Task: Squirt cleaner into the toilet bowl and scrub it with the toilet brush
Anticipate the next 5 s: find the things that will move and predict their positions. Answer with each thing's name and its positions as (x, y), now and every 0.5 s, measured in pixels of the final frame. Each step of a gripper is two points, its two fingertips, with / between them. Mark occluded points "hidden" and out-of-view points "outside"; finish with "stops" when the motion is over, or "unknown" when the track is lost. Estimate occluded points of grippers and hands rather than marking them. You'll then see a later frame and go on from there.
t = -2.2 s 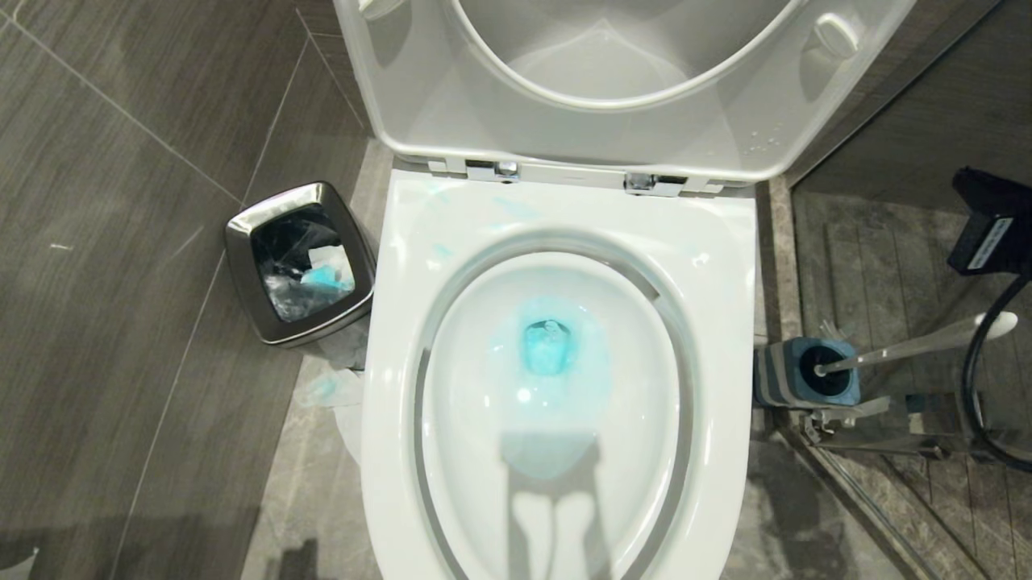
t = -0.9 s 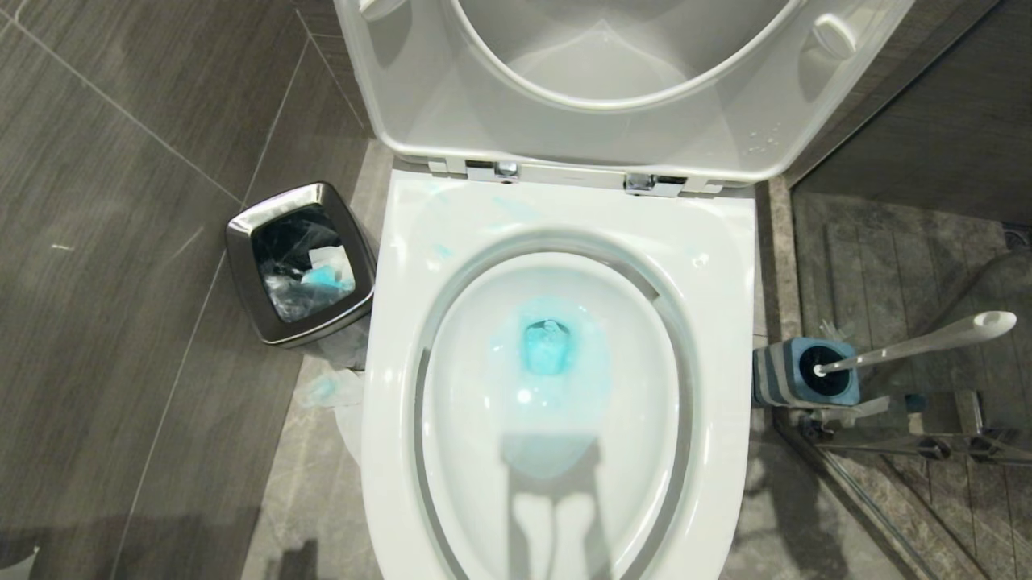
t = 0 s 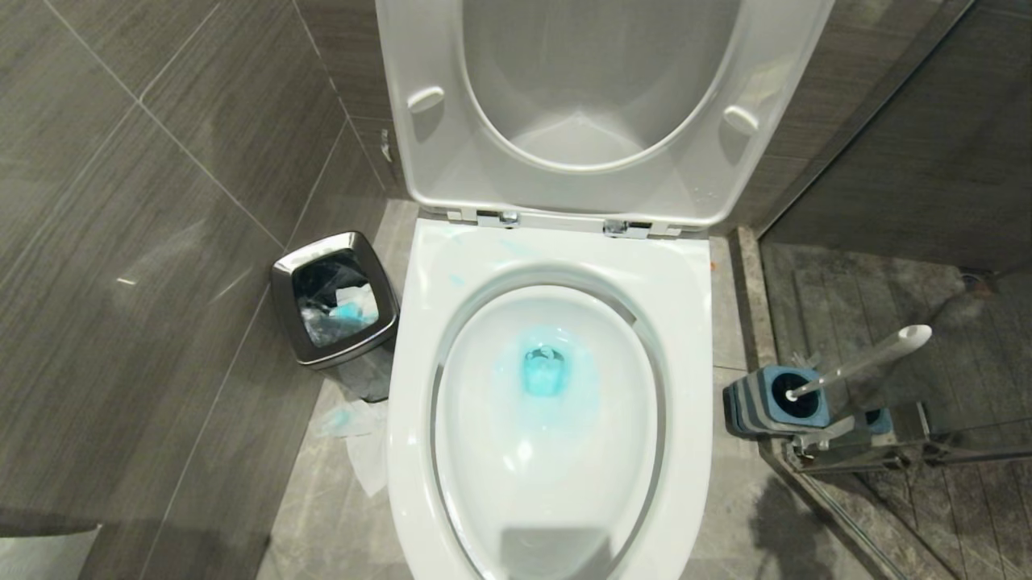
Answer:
robot's right gripper: outside outside outside (982, 397)/(984, 398) (934, 414)/(936, 414) (898, 438)/(956, 447) (894, 478)/(989, 480) (912, 485)/(1028, 489) (863, 434)/(967, 459) (820, 396)/(910, 414) (827, 381)/(914, 395)

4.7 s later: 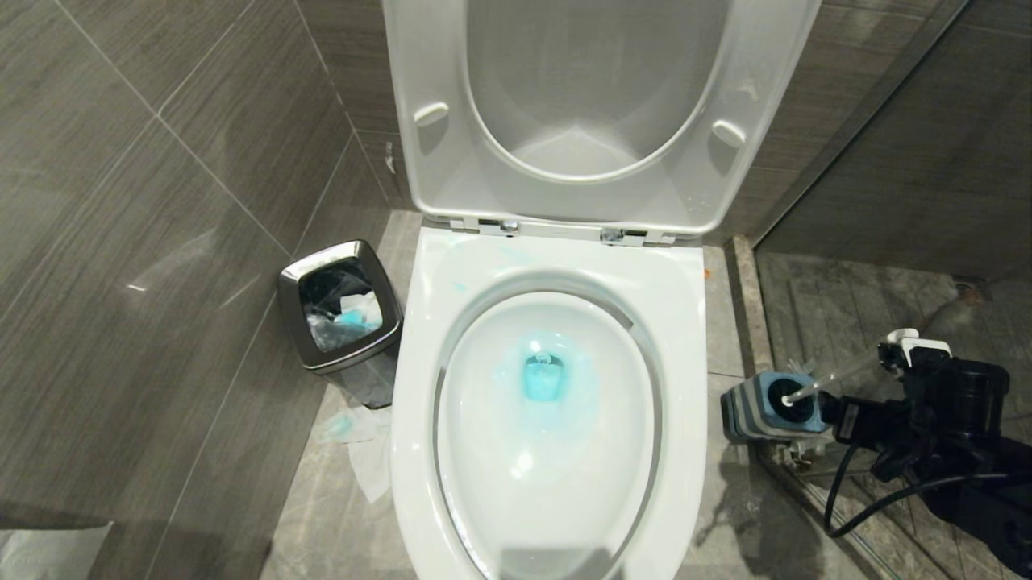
toilet brush with black bristles: (842, 372) (842, 372) (842, 372) (842, 372) (842, 372) (842, 372) (837, 369) (831, 363) (823, 355) (827, 347) (841, 335)
robot's right gripper: (824, 396)/(912, 413) (824, 374)/(910, 386) (804, 358)/(884, 366) (801, 351)/(881, 357) (807, 342)/(888, 348) (804, 354)/(883, 358) (800, 346)/(876, 349) (816, 341)/(855, 343) (831, 331)/(843, 331) (833, 325)/(846, 326) (853, 305)/(867, 306)

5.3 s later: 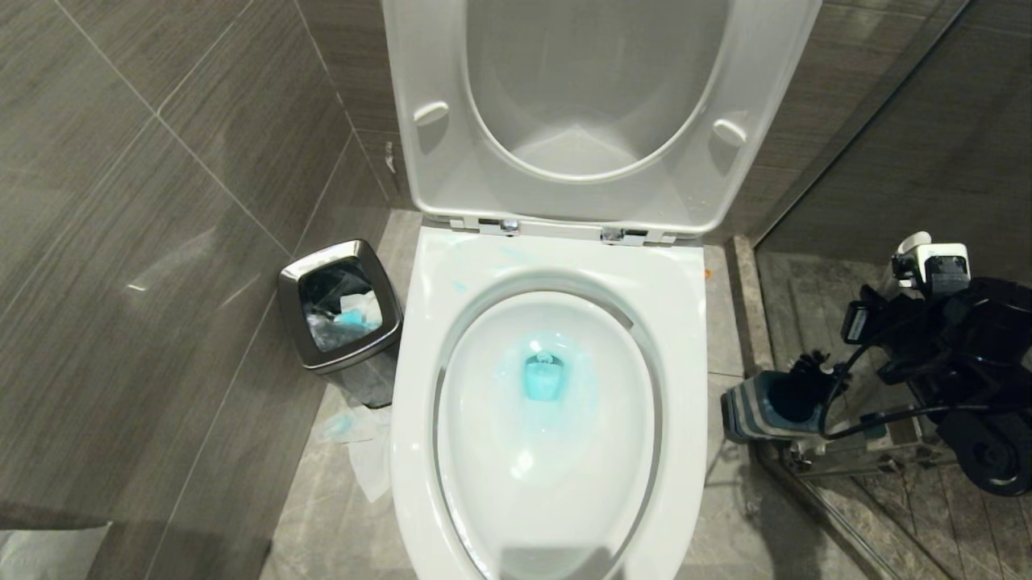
toilet brush with black bristles: (851, 327) (889, 293) (933, 298) (974, 316) (982, 317) (964, 310) (946, 304) (907, 269) (864, 229) (822, 189) (807, 193)
robot's right gripper: (869, 291)/(883, 291) (906, 258)/(921, 259) (976, 246)/(995, 247) outside outside outside outside (1003, 69)/(1020, 66) (923, 22)/(943, 18) (886, 34)/(906, 30) (857, 41)/(877, 37)

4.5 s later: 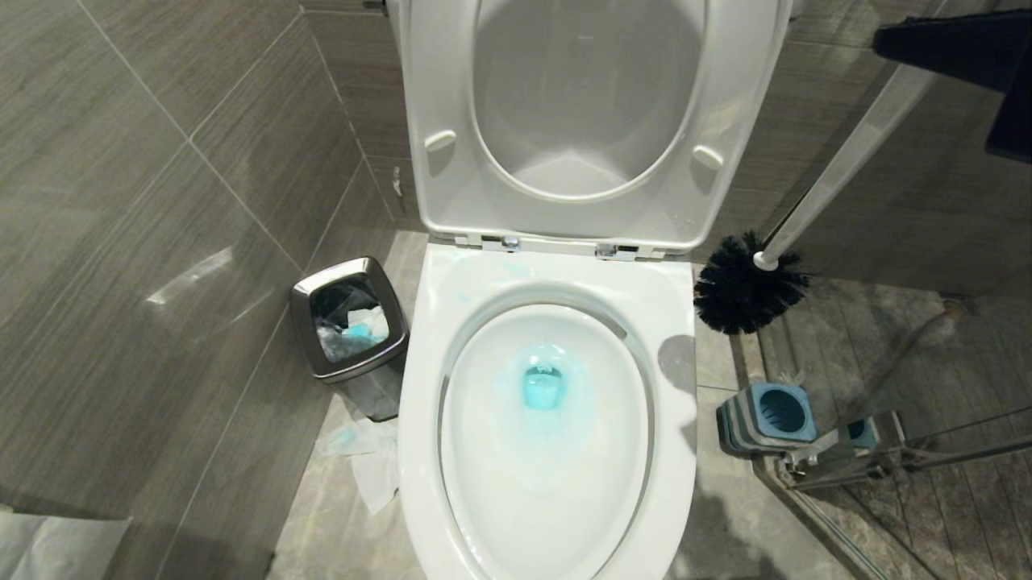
toilet brush with black bristles: (819, 187) (806, 193) (793, 200) (777, 207) (724, 224) (626, 237) (586, 292) (546, 346) (535, 353) (533, 358) (532, 370)
robot's right gripper: (885, 35)/(904, 30) (855, 43)/(875, 38) (834, 54)/(853, 49) (810, 57)/(829, 53) (753, 86)/(770, 85) (627, 156)/(641, 156) (559, 229)/(570, 229) (538, 296)/(547, 295) (529, 309)/(537, 308) (525, 312)/(533, 310) (521, 327)/(529, 325)

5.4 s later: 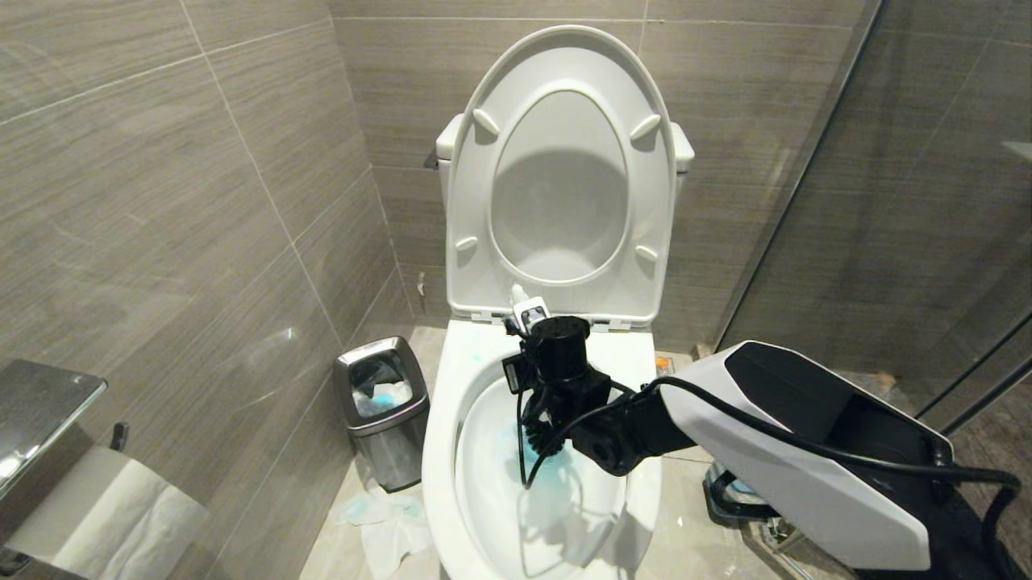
toilet brush with black bristles: (534, 382) (535, 396) (534, 369) (531, 384) (531, 388) (524, 356) (518, 356) (516, 377) (526, 370) (539, 355) (539, 369)
robot's right gripper: (525, 340)/(532, 338) (527, 354)/(534, 352) (527, 330)/(535, 328) (523, 343)/(530, 341) (522, 349)/(529, 347) (522, 307)/(530, 305) (516, 310)/(524, 308) (511, 340)/(519, 338) (524, 319)/(531, 317) (533, 314)/(540, 313) (537, 327)/(545, 325)

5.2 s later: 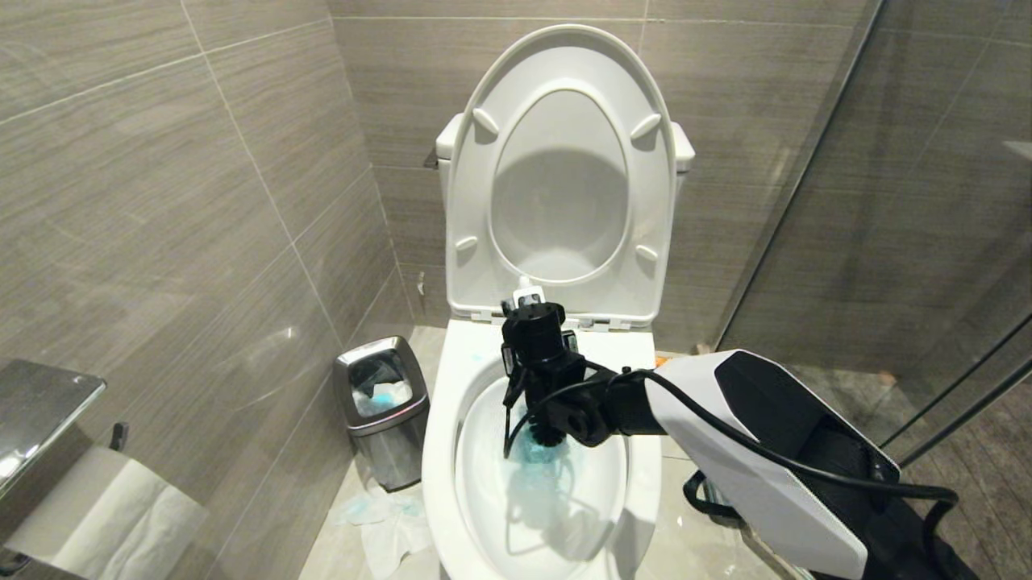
toilet brush with black bristles: (539, 374) (508, 385) (494, 417) (525, 452) (586, 430) (593, 380) (569, 354) (540, 341) (512, 356) (484, 377) (525, 398)
robot's right gripper: (532, 332)/(540, 330) (502, 343)/(510, 341) (474, 374)/(483, 371) (528, 420)/(537, 417) (590, 389)/(599, 387) (593, 339)/(602, 338) (571, 308)/(579, 307) (542, 296)/(550, 296) (496, 324)/(504, 323) (470, 338)/(478, 336) (488, 409)/(498, 406)

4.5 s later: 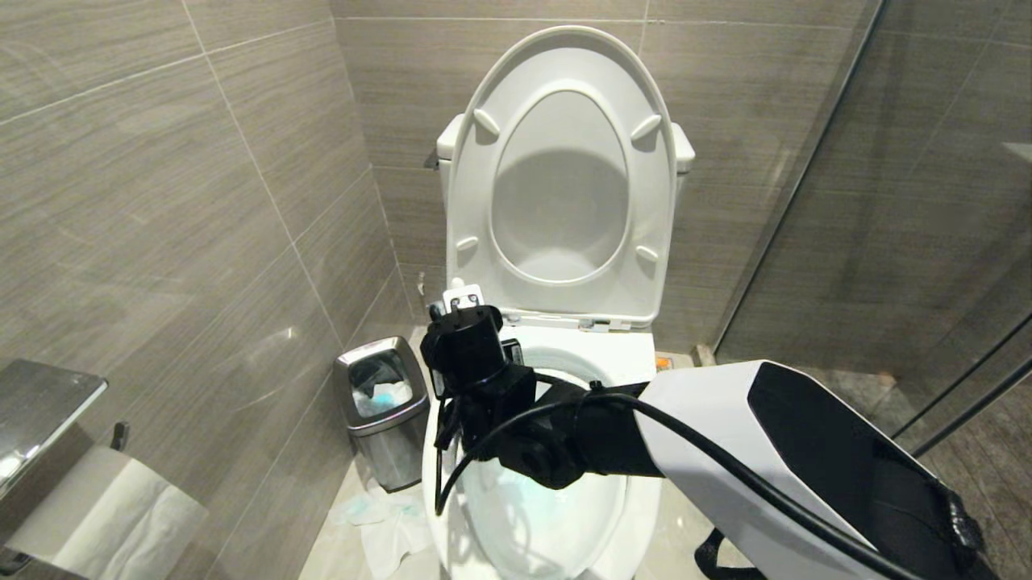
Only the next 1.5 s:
toilet brush with black bristles: (482, 379) (528, 400) (574, 421) (611, 438)
robot's right gripper: (469, 341)/(477, 340) (492, 414)/(502, 411) (587, 430)/(598, 427) (615, 386)/(625, 385)

